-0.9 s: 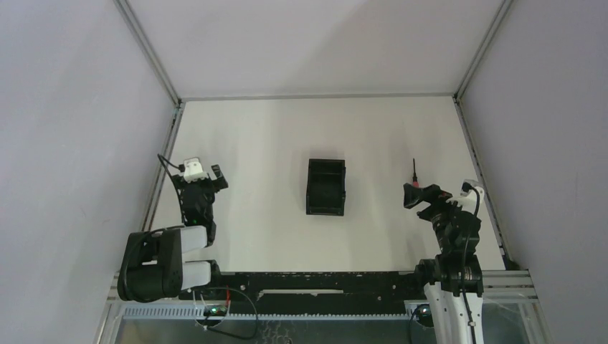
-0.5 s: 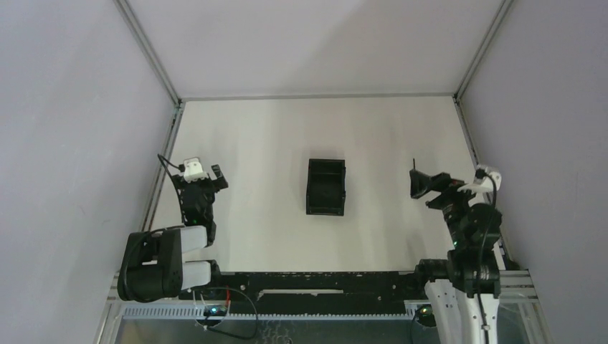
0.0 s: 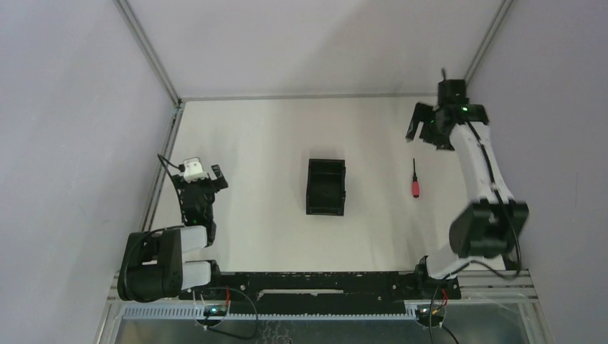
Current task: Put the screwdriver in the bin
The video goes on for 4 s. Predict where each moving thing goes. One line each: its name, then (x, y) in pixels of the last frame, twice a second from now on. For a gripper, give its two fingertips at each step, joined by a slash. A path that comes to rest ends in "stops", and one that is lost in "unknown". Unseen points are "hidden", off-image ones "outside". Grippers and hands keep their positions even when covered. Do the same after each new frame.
red-handled screwdriver: (415, 179) (415, 179) (419, 172) (410, 168) (343, 176) (328, 185) (326, 190) stops
right gripper: (409, 140)/(438, 147) (404, 184)/(422, 185) (412, 178)/(423, 179) (406, 173)/(412, 174) (342, 182)/(348, 180) (326, 189)/(333, 187) (323, 190)/(345, 188) (357, 197)/(376, 198) (378, 201)/(395, 204)

